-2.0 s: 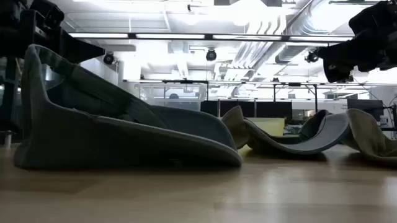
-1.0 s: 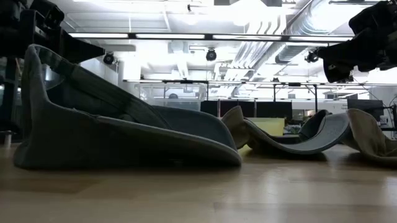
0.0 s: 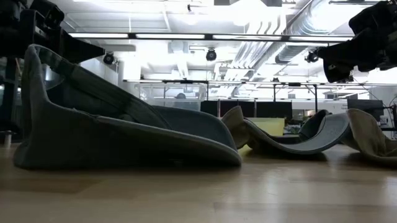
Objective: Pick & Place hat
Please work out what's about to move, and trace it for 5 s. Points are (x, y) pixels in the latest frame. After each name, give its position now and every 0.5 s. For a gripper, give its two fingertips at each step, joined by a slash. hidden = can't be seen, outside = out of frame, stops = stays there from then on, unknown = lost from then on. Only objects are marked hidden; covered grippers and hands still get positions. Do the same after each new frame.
robot's left gripper: (103, 50)/(103, 50) (103, 50)/(103, 50) (103, 50)/(103, 50) (103, 50)/(103, 50) (102, 49)/(102, 49) (96, 37)/(96, 37) (102, 51)/(101, 44) (99, 56)/(99, 37) (80, 63)/(87, 47) (57, 83)/(67, 67) (45, 108)/(57, 97)

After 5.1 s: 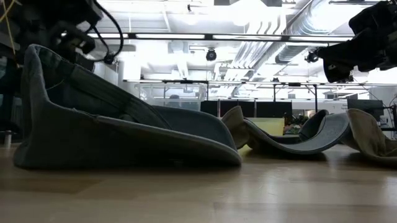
grey-green baseball cap: (118, 124) (124, 127) (130, 131) (136, 134) stops
robot's left gripper: (38, 116)/(52, 106) (80, 97)/(94, 84) (121, 128)/(138, 118) (140, 114)/(157, 106) (166, 78)/(164, 69) (157, 79)/(139, 72) (167, 97)/(142, 94) (168, 116)/(141, 113) (170, 128)/(145, 124) (171, 126)/(153, 124) (170, 124)/(165, 123)

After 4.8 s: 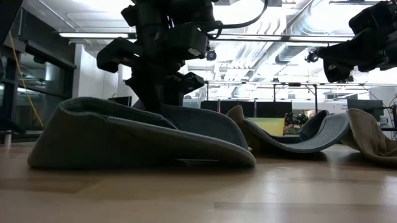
grey-green baseball cap: (138, 134) (138, 135) (137, 135) (136, 126) (135, 102) (133, 78) (132, 90) (143, 89) (155, 86) (170, 81) (190, 69)
robot's left gripper: (173, 124)/(162, 123) (165, 124)/(164, 124) (153, 122)/(153, 122) (157, 103)/(157, 103) (153, 68)/(153, 68) (151, 54)/(151, 54) (149, 65)/(149, 65) (147, 61)/(147, 61) (145, 64)/(145, 64) (165, 57)/(165, 57) (182, 47)/(182, 47)
robot's right gripper: (320, 53)/(320, 53) (320, 53)/(320, 53) (320, 53)/(320, 53) (320, 53)/(320, 53) (320, 53)/(320, 53) (320, 53)/(320, 53) (320, 53)/(320, 53) (321, 42)/(320, 42) (317, 30)/(317, 31) (299, 33)/(299, 34) (274, 28)/(274, 29)

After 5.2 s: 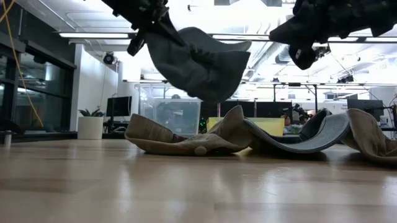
grey-green baseball cap: (197, 64) (206, 53) (209, 45) (208, 38) (207, 35) (202, 37) (182, 55) (174, 72) (175, 82) (176, 105) (177, 119)
robot's left gripper: (184, 45)/(184, 45) (189, 34)/(189, 34) (190, 29)/(190, 29) (192, 24)/(192, 24) (192, 24)/(192, 24) (187, 28)/(187, 28) (167, 49)/(167, 49) (159, 68)/(159, 68) (158, 80)/(162, 78) (149, 84)/(160, 80) (143, 67)/(152, 63)
robot's right gripper: (271, 32)/(270, 35) (263, 18)/(259, 35) (253, 27)/(251, 46) (232, 21)/(232, 37) (225, 25)/(229, 38) (220, 24)/(224, 36) (188, 41)/(194, 51) (181, 61)/(188, 71) (187, 63)/(196, 74) (198, 60)/(206, 72) (220, 51)/(227, 63)

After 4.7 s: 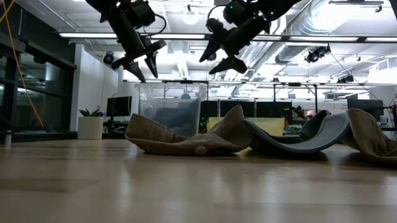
robot's left gripper: (146, 81)/(156, 77) (138, 55)/(146, 49) (117, 53)/(124, 45) (117, 56)/(126, 45) (123, 56)/(133, 45) (155, 61)/(166, 46) (186, 68)/(198, 49) (179, 76)/(191, 57) (162, 72)/(172, 55) (151, 74)/(160, 58) (132, 77)/(140, 66)
robot's right gripper: (201, 60)/(209, 72) (243, 43)/(249, 55) (297, 30)/(303, 39) (330, 20)/(341, 30) (345, 57)/(357, 70) (346, 83)/(356, 96) (354, 68)/(351, 87) (332, 90)/(346, 104) (310, 102)/(330, 115) (313, 114)/(338, 123) (302, 124)/(329, 134)

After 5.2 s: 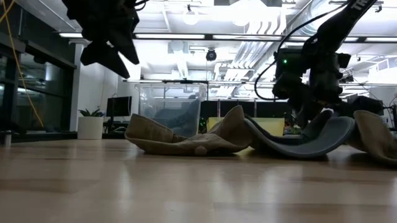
grey-green baseball cap: (301, 137) (301, 137) (301, 137) (304, 132) (308, 122) (311, 102) (306, 78) (299, 45) (287, 48) (281, 52) (277, 56)
robot's left gripper: (130, 74)/(138, 62) (130, 73)/(138, 62) (130, 74)/(137, 62) (130, 70)/(137, 58) (129, 62)/(137, 49) (136, 56)/(144, 41) (145, 48)/(153, 31) (154, 39)/(161, 19) (154, 38)/(161, 19) (155, 48)/(162, 31) (155, 55)/(162, 38)
robot's right gripper: (305, 128)/(333, 137) (307, 132)/(329, 139) (317, 128)/(322, 131) (315, 123)/(316, 124) (308, 92)/(308, 92) (317, 72)/(318, 72) (311, 47)/(312, 48) (311, 22)/(311, 22) (295, 26)/(295, 26) (285, 37)/(284, 38) (284, 35)/(284, 35)

